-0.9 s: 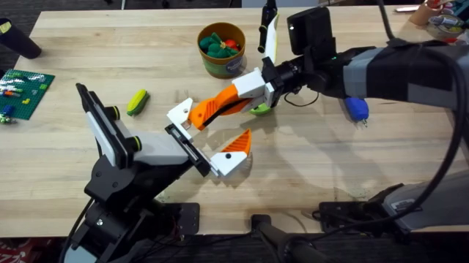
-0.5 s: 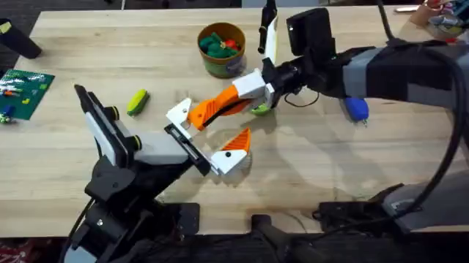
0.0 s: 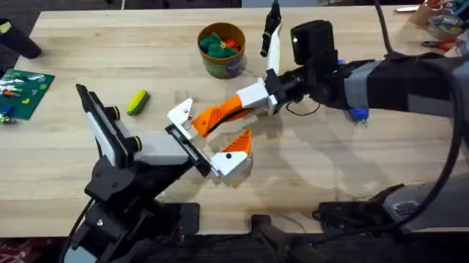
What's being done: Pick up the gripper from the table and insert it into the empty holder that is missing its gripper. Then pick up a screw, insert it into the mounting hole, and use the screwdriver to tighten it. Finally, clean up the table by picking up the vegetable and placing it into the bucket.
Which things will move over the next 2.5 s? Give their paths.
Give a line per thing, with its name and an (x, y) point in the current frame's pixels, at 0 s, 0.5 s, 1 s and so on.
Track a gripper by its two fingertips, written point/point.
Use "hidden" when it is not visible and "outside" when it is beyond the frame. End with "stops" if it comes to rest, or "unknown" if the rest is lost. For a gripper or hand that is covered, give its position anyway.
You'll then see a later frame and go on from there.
orange gripper finger: (211, 119) (209, 117) (207, 121) (208, 120) (207, 117) (207, 110)
right gripper: (205, 134)/(211, 128) (204, 131)/(210, 126) (204, 135)/(210, 129) (204, 134)/(210, 128) (203, 130)/(209, 126) (198, 124)/(205, 121)

